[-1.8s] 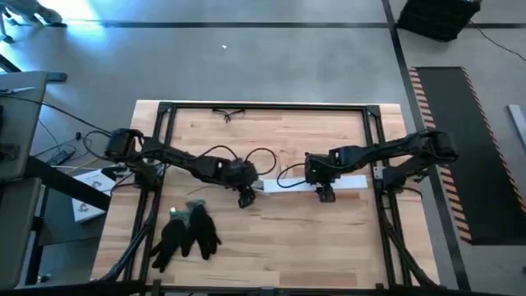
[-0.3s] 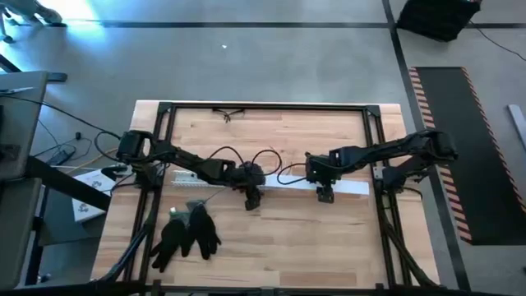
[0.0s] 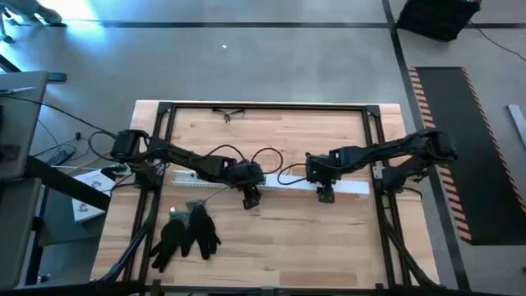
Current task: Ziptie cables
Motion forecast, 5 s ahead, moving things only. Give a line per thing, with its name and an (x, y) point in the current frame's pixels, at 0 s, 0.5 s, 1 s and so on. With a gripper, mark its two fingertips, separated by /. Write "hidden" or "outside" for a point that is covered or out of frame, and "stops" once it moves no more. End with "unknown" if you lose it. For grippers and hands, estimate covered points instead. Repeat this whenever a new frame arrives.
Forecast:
right gripper: (323, 186)/(324, 180) (323, 186)/(324, 180) (323, 186)/(324, 180) (323, 186)/(324, 180) (323, 186)/(324, 180) (323, 186)/(324, 180) (322, 185)/(323, 179) (319, 184)/(320, 179) (317, 184)/(318, 177) (321, 184)/(322, 175) (335, 174)/(338, 167)

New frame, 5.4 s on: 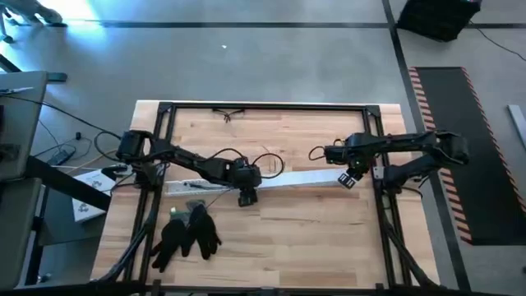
left gripper: (248, 186)/(247, 181) (247, 186)/(247, 181) (247, 186)/(247, 181) (247, 186)/(247, 181) (247, 188)/(246, 177) (247, 193)/(243, 173) stops

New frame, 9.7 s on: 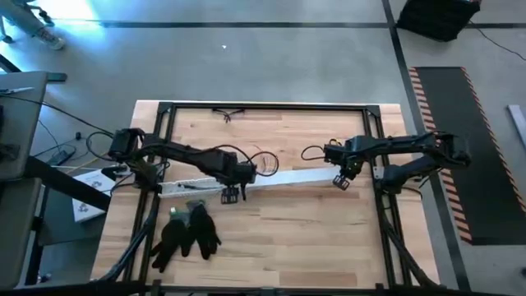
white slotted cable duct: (251, 181) (251, 178) (251, 177) (252, 176) (260, 176) stops

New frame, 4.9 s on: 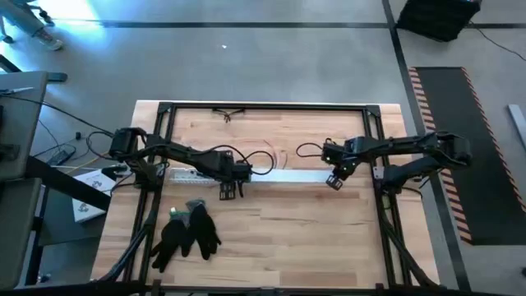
black zip tie: (217, 186) (217, 187) (220, 185) (222, 183) (220, 189) (221, 191) (231, 199) (233, 194) (228, 179) (221, 180) (214, 181)

